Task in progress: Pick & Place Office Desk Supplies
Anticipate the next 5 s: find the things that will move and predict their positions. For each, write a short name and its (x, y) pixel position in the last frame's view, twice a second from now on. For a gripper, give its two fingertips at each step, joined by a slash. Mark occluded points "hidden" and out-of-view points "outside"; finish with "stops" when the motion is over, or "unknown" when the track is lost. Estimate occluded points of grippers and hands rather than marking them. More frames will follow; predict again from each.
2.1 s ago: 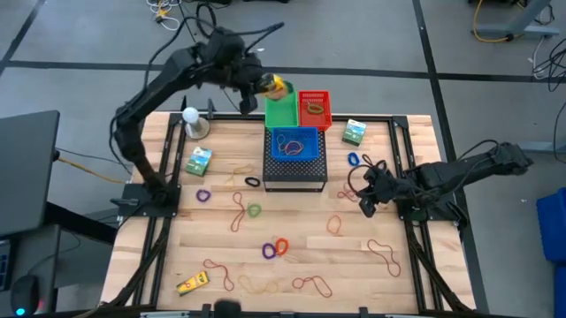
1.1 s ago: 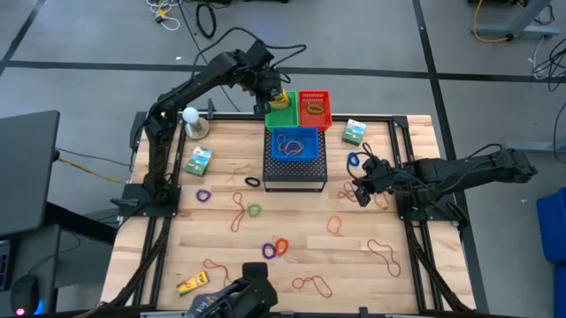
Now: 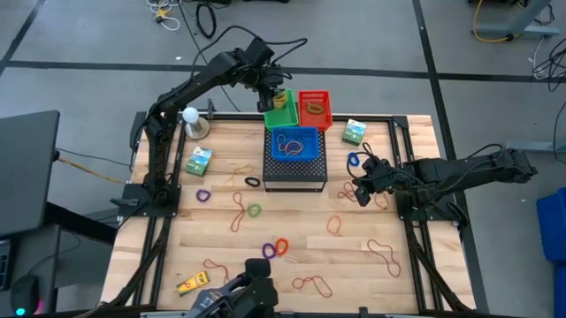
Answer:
robot's left gripper: (276, 88)/(277, 95) (280, 88)/(281, 92) (279, 87)/(280, 92) (279, 78)/(282, 89) (279, 87)/(281, 98) (278, 90)/(279, 96) (279, 86)/(280, 92) (278, 85)/(280, 93) (270, 77)/(273, 87) (276, 103)/(276, 104) (265, 104)/(265, 104)
robot's right gripper: (352, 181)/(353, 181) (352, 181)/(353, 181) (352, 181)/(353, 181) (352, 181)/(353, 180) (352, 180)/(353, 180) (352, 180)/(353, 180) (352, 180)/(353, 180) (352, 180)/(353, 180) (352, 180)/(353, 180) (350, 172)/(350, 172) (352, 164)/(352, 163)

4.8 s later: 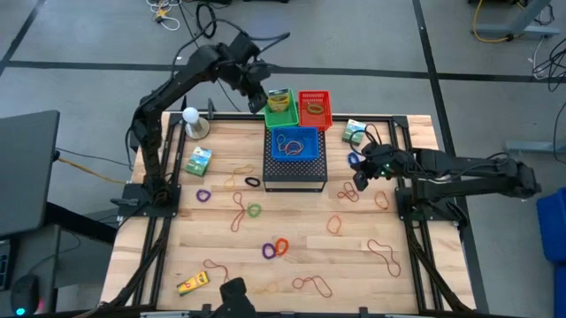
robot's left gripper: (267, 100)/(268, 100) (253, 104)/(254, 104) (263, 100)/(263, 101) (265, 97)/(265, 97) (262, 96)/(262, 96) (255, 109)/(256, 109) (261, 147)/(261, 147) (255, 163)/(255, 164) (245, 168)/(245, 168) (246, 171)/(246, 171) (246, 173)/(246, 174)
robot's right gripper: (351, 166)/(351, 166) (352, 163)/(352, 163) (351, 163)/(351, 163) (351, 163)/(351, 163) (351, 163)/(351, 163) (350, 163)/(351, 163) (355, 183)/(355, 183) (355, 185)/(355, 185) (338, 206)/(339, 206) (308, 245)/(310, 240) (287, 243)/(289, 236)

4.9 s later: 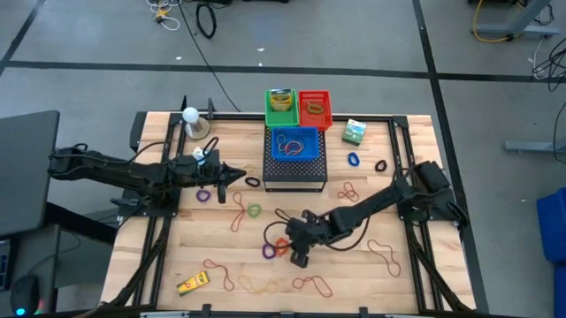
orange hair tie: (281, 246) (284, 242) (288, 238) (305, 174) (312, 107) (314, 113) stops
robot's left gripper: (246, 173)/(246, 173) (246, 175)/(246, 175) (246, 174)/(246, 175) (245, 169)/(245, 170) (243, 164)/(243, 164) (240, 157)/(240, 157) (241, 159)/(241, 159) (237, 150)/(237, 150) (236, 161)/(236, 161) (224, 193)/(225, 194) (223, 197)/(225, 198)
robot's right gripper: (288, 245)/(290, 238) (283, 243)/(285, 237) (290, 236)/(290, 235) (308, 186)/(309, 185) (327, 102)/(328, 102) (318, 103)/(319, 103) (312, 106)/(318, 103) (316, 102)/(316, 101) (335, 111)/(336, 111) (338, 116)/(338, 116) (336, 120)/(336, 119)

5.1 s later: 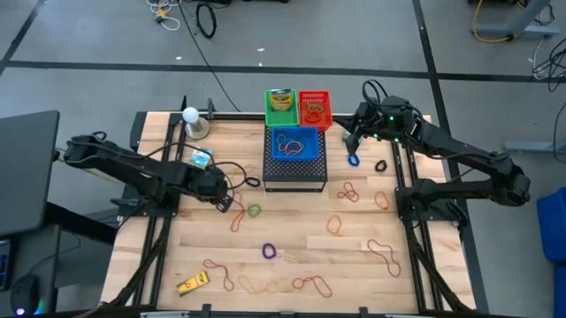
purple hair tie: (203, 195) hidden hidden hidden hidden hidden (289, 162) (290, 162) (291, 161) (289, 158) (292, 149)
robot's left gripper: (221, 195)/(222, 196) (214, 195)/(219, 197) (206, 195)/(211, 198) (206, 198)/(211, 200) (228, 190)/(228, 191) (270, 163)/(270, 163) (290, 165)/(290, 165) (292, 164)/(292, 164) (292, 164)/(292, 165) (291, 163)/(291, 163) (291, 155)/(291, 155)
robot's right gripper: (336, 120)/(336, 119) (336, 120)/(336, 119) (336, 120)/(336, 119) (336, 120)/(336, 119) (336, 120)/(336, 119) (322, 138)/(323, 137) (296, 157)/(296, 147) (291, 162)/(290, 155) stops

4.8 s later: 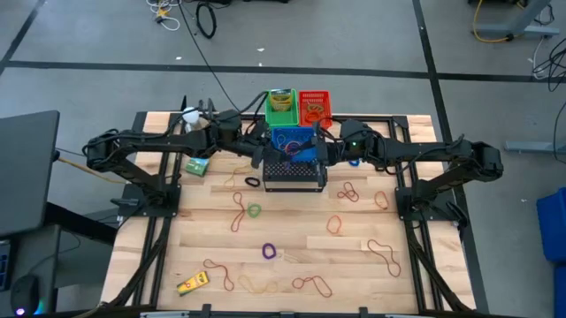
purple hair tie: (288, 156) (296, 138) (304, 120) (310, 112) (314, 112) stops
robot's left gripper: (291, 157)/(291, 157) (291, 154)/(291, 155) (269, 137)/(270, 141) (262, 146)/(262, 146) (260, 145)/(260, 146) (260, 156)/(260, 156) (258, 167)/(258, 167) (244, 202)/(246, 206) (239, 215)/(243, 219) (243, 213)/(247, 217) (239, 214)/(243, 218)
robot's right gripper: (290, 164)/(288, 152) (290, 158)/(289, 154) (299, 138)/(299, 137) (317, 107)/(318, 107) (316, 109)/(322, 103) (335, 119)/(336, 119) (351, 150)/(351, 150) (355, 161)/(355, 161) stops

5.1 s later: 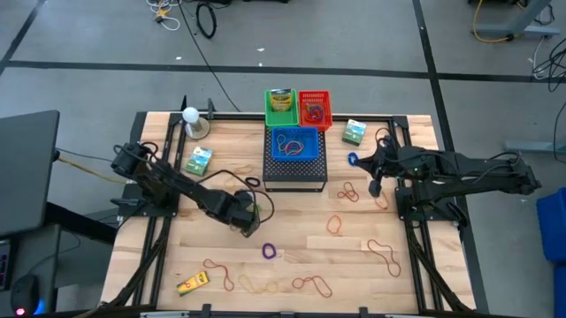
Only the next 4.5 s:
red rubber band: (237, 213) hidden hidden hidden (293, 142) (294, 145) (291, 145) stops
robot's left gripper: (238, 215)/(241, 217) (236, 209)/(236, 209) (250, 175)/(250, 175) (279, 123)/(279, 123) (297, 132)/(298, 132) (296, 138)/(299, 142) (293, 133)/(298, 136) (255, 128)/(256, 129) (213, 156)/(215, 157) (206, 151)/(215, 154)
robot's right gripper: (354, 162)/(354, 161) (353, 156)/(353, 155) (353, 155)/(353, 154) (353, 154)/(353, 154) (353, 153)/(353, 152) (353, 153)/(353, 152) (354, 150)/(354, 150) (354, 149)/(355, 149) (354, 148)/(355, 148) (348, 150)/(348, 149)

